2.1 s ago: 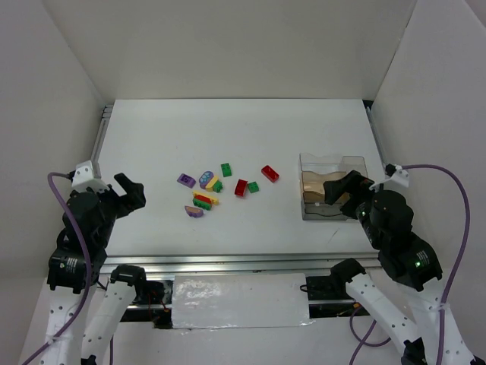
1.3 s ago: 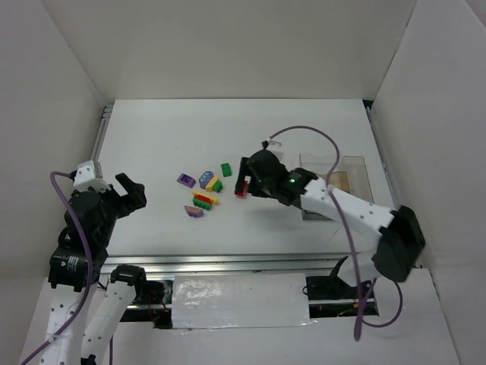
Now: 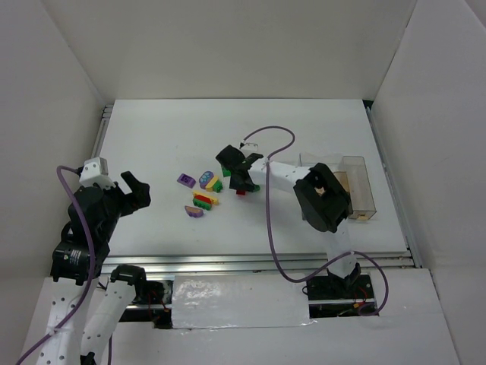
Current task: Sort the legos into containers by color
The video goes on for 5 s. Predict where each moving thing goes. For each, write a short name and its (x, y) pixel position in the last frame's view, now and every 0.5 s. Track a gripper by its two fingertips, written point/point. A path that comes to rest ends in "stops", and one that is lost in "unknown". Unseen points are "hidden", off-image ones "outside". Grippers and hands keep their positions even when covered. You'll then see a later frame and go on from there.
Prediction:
red brick with flower print: (241, 187) (283, 154) (315, 160) (322, 166) hidden hidden hidden (322, 168) stops
red rectangular brick: hidden (270, 173) (270, 173) (270, 173) (270, 173) (270, 174) (279, 168) (316, 147) (332, 156) (335, 161) (336, 164)
robot's right gripper: (238, 187)/(246, 188) (274, 153)/(283, 156) (321, 157)/(328, 162) (308, 153)/(327, 166) (257, 152)/(278, 152) (259, 173)/(275, 170) (267, 175)/(275, 174) (316, 144)/(323, 149) (335, 153)/(341, 159) (330, 150)/(342, 163) (283, 145)/(303, 154)

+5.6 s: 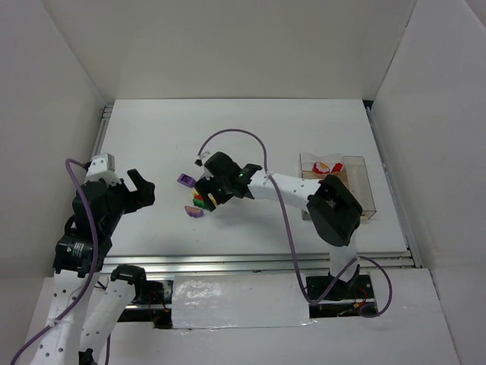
green square brick: hidden hidden hidden (264, 185) (289, 181) (319, 181) (324, 189) stops
green rectangular brick: hidden hidden hidden (226, 170) (226, 170) (226, 170) (226, 170) (226, 170) (228, 170) hidden (317, 179)
robot's right gripper: (207, 205)/(223, 193) (225, 183)/(243, 175) (246, 182)/(263, 177) (255, 189)/(263, 187) (297, 163)/(306, 165) (306, 170)/(327, 177) (241, 158)/(264, 158) (221, 168)/(241, 165) (223, 172)/(236, 169) (249, 174)/(258, 173) (314, 175)/(322, 179)

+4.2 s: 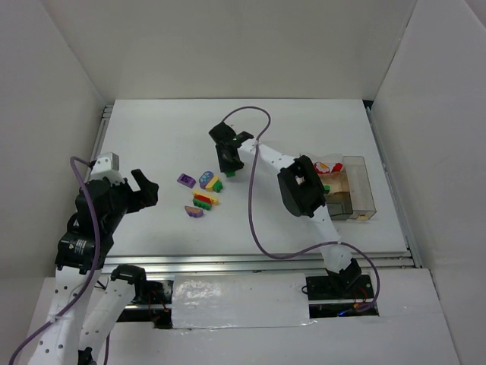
green rectangular brick: (229, 171) hidden (317, 179) (316, 184) hidden hidden hidden (316, 186) stops
long green brick: (202, 204) (202, 204) (202, 204) (202, 204) (202, 204) (202, 204) (202, 204) (202, 204) (216, 206) (216, 213) (210, 220)
red curved brick: (203, 199) (203, 199) (203, 199) (203, 199) (203, 199) (203, 199) (203, 199) hidden hidden (220, 208) hidden
long yellow plate: (206, 197) (206, 197) (206, 197) (206, 197) (206, 197) (206, 197) (206, 197) (206, 197) hidden (222, 202) hidden
robot's left gripper: (130, 190)/(156, 184) (130, 190)/(157, 185) (130, 190)/(157, 185) (131, 190)/(158, 185) (132, 190)/(158, 185) (133, 190)/(160, 185) (133, 190)/(160, 185) (134, 190)/(160, 185) (151, 189)/(175, 186) (199, 194)/(211, 195) (212, 207)/(220, 208)
robot's right gripper: (226, 172)/(234, 170) (294, 157)/(302, 160) (313, 175)/(322, 179) (300, 169)/(322, 179) (218, 188)/(241, 182) (204, 205)/(219, 195) (199, 206)/(212, 193) (204, 206)/(211, 198) (223, 202)/(233, 195) (220, 218)/(230, 209) (211, 222)/(220, 211)

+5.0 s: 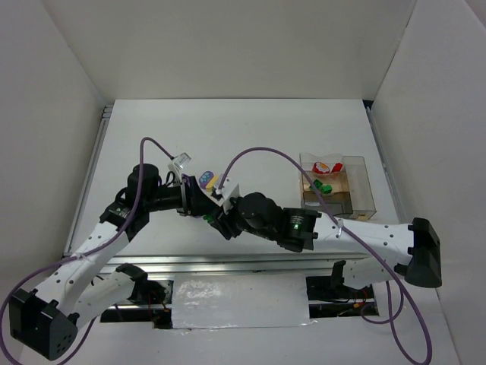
long green brick: (210, 220) (207, 221) (196, 213) (194, 213) (192, 214) (191, 216) (191, 217) (200, 209) (208, 218) (215, 227) (212, 230)
red curved brick: hidden (210, 215) (197, 207) (194, 206) (192, 208) (191, 210) (191, 212) (201, 203) (209, 212) (216, 221) (214, 223)
long yellow plate: hidden hidden (199, 201) (192, 197) (190, 198) (190, 200) (189, 202) (201, 195) (208, 203) (214, 213) (210, 215)
robot's left gripper: (212, 207)/(220, 208) (211, 205)/(216, 207) (195, 192)/(199, 195) (192, 190)/(194, 195) (191, 191)/(192, 197) (189, 191)/(191, 197) (189, 193)/(190, 200) (179, 183)/(187, 203) (205, 196)/(211, 218) (214, 211)/(215, 230) (214, 219)/(214, 230)
robot's right gripper: (211, 222)/(220, 211) (205, 228)/(221, 205) (218, 235)/(230, 217) (200, 219)/(203, 208) (192, 206)/(196, 197) (183, 219)/(184, 211) (187, 221)/(187, 213) (201, 212)/(202, 204) (224, 232)/(224, 223) (226, 235)/(227, 226) (217, 233)/(218, 224)

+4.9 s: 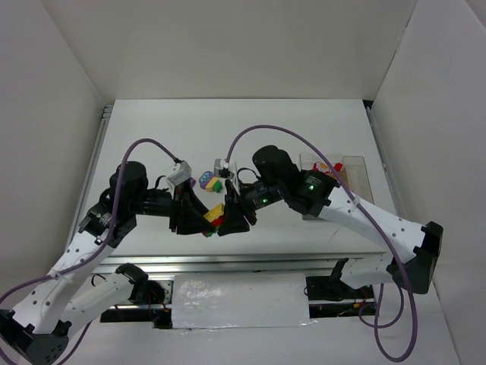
long green brick: (213, 230) (210, 232) (208, 229) (208, 218) (209, 209) (210, 212) (219, 212) (276, 177) (312, 178) (325, 189) (327, 191)
red curved brick: (215, 223) (209, 226) (206, 224) (206, 214) (207, 206) (207, 208) (207, 210) (198, 198) (196, 197) (198, 200) (207, 210)
long yellow plate: (212, 214) (203, 220) (199, 219) (199, 207) (201, 199) (201, 202) (201, 203) (191, 191) (189, 191) (191, 194) (202, 203)
robot's left gripper: (215, 219)/(215, 229) (213, 220)/(212, 230) (209, 221)/(207, 233) (207, 217)/(207, 229) (206, 202)/(208, 211) (207, 205)/(208, 215) (207, 206)/(208, 216) (195, 192)/(200, 201) (192, 196)/(198, 203) (193, 197)/(198, 204) (206, 204)/(208, 213)
robot's right gripper: (218, 233)/(218, 224) (217, 237)/(216, 222) (221, 227)/(222, 208) (213, 225)/(213, 205) (217, 224)/(218, 205) (209, 209)/(212, 195) (216, 210)/(215, 201) (261, 163)/(268, 162) (328, 171)/(335, 178) (319, 164)/(337, 180) (245, 204)/(251, 188)

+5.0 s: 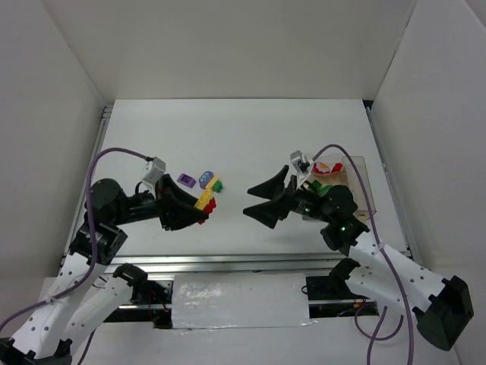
red curved brick: (207, 210) (207, 216) (207, 217) (207, 217) (208, 218) (209, 225) (209, 225) (217, 222) (275, 176) (310, 163) (309, 163)
long yellow plate: (202, 203) (202, 208) (201, 210) (201, 212) (201, 214) (202, 222) (202, 222) (201, 221) (195, 211) stops
robot's left gripper: (207, 206)/(208, 214) (208, 211)/(208, 221) (208, 212)/(207, 222) (207, 211)/(207, 221) (201, 203)/(204, 228) (204, 208)/(205, 228) (205, 214)/(204, 229) (204, 215)/(204, 226) (196, 205)/(199, 215) (189, 206)/(195, 214) (191, 208)/(196, 216)
robot's right gripper: (244, 207)/(248, 190) (214, 222)/(214, 200) (203, 217)/(203, 199) (204, 214)/(203, 205) (205, 218)/(205, 208) (207, 225)/(206, 215) (206, 225)/(205, 215) (210, 223)/(208, 212) (264, 176)/(270, 173) (321, 155)/(328, 160) (308, 152)/(325, 163)

